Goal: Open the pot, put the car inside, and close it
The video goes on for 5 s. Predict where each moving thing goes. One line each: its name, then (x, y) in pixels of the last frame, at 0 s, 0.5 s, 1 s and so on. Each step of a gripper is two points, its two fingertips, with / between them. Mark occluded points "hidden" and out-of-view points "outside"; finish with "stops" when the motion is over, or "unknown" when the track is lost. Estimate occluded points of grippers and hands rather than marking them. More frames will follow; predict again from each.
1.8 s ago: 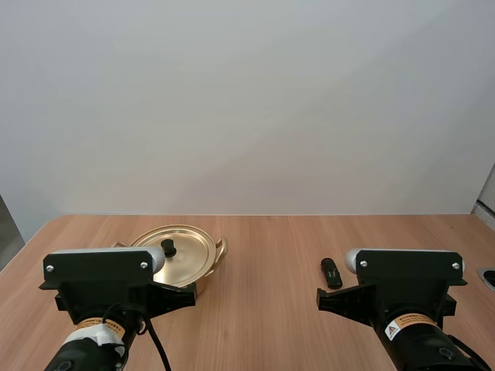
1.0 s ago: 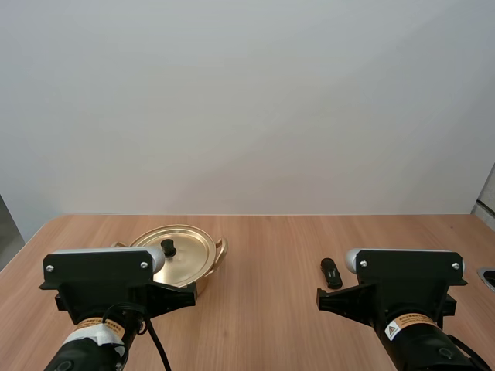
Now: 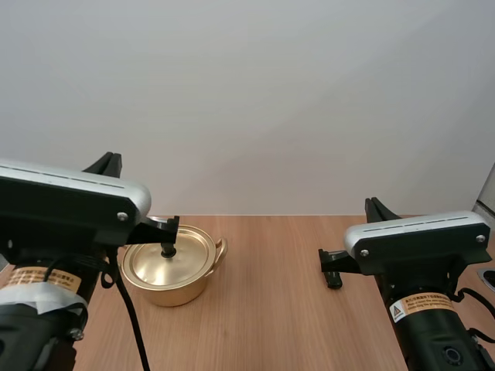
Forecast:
robot's left gripper: (111, 160)/(111, 160) (95, 135)/(95, 135) (130, 167)/(131, 167) (145, 195)/(145, 195) (157, 228)/(157, 228) (150, 207)/(158, 212) (145, 218)/(176, 235) (158, 232)/(188, 245) (158, 241)/(186, 254) (152, 240)/(179, 254) (156, 238)/(183, 251)
robot's right gripper: (374, 203)/(374, 203) (390, 148)/(390, 148) outside (450, 58)/(450, 58) (399, 152)/(399, 152) (382, 230)/(382, 230) stops

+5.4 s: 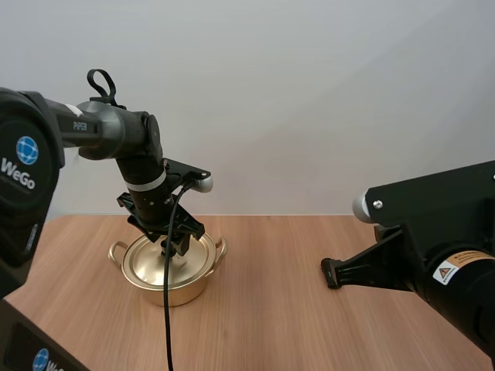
gold pot lid with black knob: (169, 256) (169, 256) (169, 256) (169, 256) (168, 234) (168, 211) (168, 198) hidden hidden hidden hidden
robot's left gripper: (158, 238)/(184, 251) (158, 240)/(184, 253) (159, 248)/(184, 260) (160, 243)/(180, 253) (164, 246)/(176, 253) (165, 231)/(176, 237) (164, 123)/(178, 128) outside outside outside outside
robot's right gripper: (381, 233)/(381, 233) (381, 233)/(381, 233) (381, 233)/(381, 233) (381, 233)/(381, 233) (381, 233)/(381, 233) (381, 233)/(381, 233) (381, 233)/(381, 233) (381, 232)/(381, 232) (367, 195)/(367, 195) (357, 173)/(357, 173) (341, 231)/(341, 231)

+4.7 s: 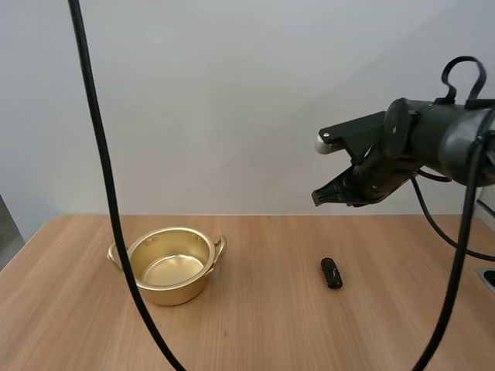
black toy car: (331, 274) (331, 274) (331, 274) (331, 274) (331, 274) (331, 274) (333, 274) (329, 244) (315, 167) (301, 90) (224, 115)
robot's right gripper: (349, 200)/(349, 200) (333, 237)/(345, 234) (327, 238)/(344, 234) (319, 247)/(348, 241) (316, 266)/(343, 260) (316, 270)/(342, 264) (322, 269)/(337, 266) (322, 270)/(337, 266) (321, 197)/(337, 193) (297, 67)/(315, 64) (206, 108)/(222, 103)

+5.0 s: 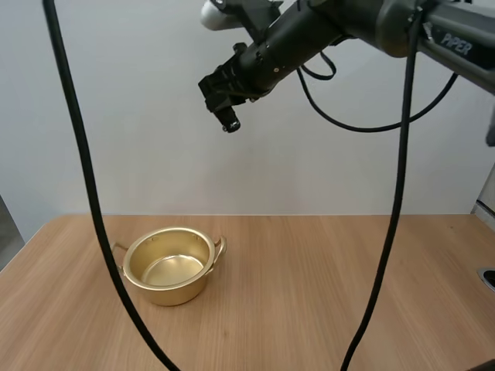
gold pot lid with black knob: hidden hidden hidden hidden hidden hidden hidden hidden hidden (122, 42) (152, 125)
black toy car: (224, 115) (183, 175) (168, 249) (177, 269) stops
robot's left gripper: outside outside outside outside outside outside outside outside outside outside (139, 104)/(155, 110)
robot's right gripper: (206, 108)/(222, 103) (164, 173)/(178, 167) (148, 241)/(159, 231) (162, 271)/(171, 259) (164, 277)/(172, 265) (162, 280)/(174, 262) (155, 255)/(167, 237) (191, 154)/(191, 154) (294, 81)/(294, 81) (339, 91)/(339, 91) (361, 97)/(361, 97)

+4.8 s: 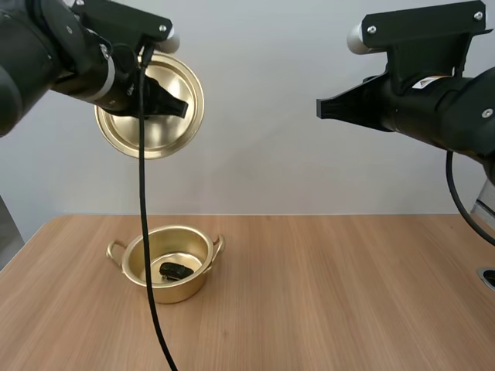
gold pot lid with black knob: (149, 105) (156, 155) (163, 204) (166, 231) (165, 244) (165, 252) stops
robot's left gripper: (132, 86)/(150, 92) (154, 181)/(167, 185) (159, 209)/(171, 212) (161, 224)/(173, 227) (158, 240)/(170, 244) (158, 243)/(170, 246) (161, 245)/(173, 248) (161, 244)/(173, 248) (161, 248)/(172, 252) (156, 248)/(179, 254) (152, 211)/(180, 219)
robot's right gripper: (359, 97)/(359, 97) (360, 106)/(360, 106) (359, 107)/(359, 107) (358, 110)/(358, 110) stops

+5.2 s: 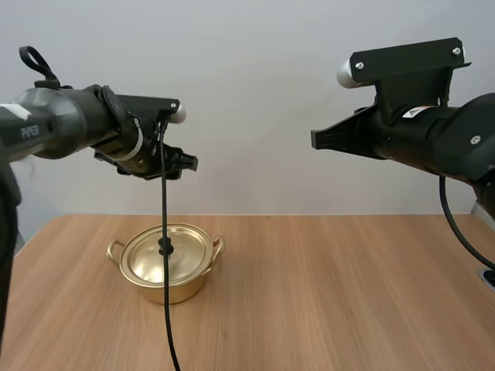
robot's left gripper: (152, 193)/(181, 200) (112, 129)/(152, 131) (75, 181)/(124, 182) (94, 175)/(144, 176) (116, 218)/(160, 221) (131, 261)/(172, 264) (124, 264)/(165, 262) stops
robot's right gripper: (355, 117)/(355, 117) (366, 164)/(366, 164) (371, 169)/(371, 169) (375, 167)/(375, 167) (377, 177)/(377, 177) (368, 189)/(368, 189) (364, 194)/(364, 194) (364, 194)/(364, 194) (356, 217)/(356, 217) (350, 276)/(350, 276) (343, 267)/(343, 267)

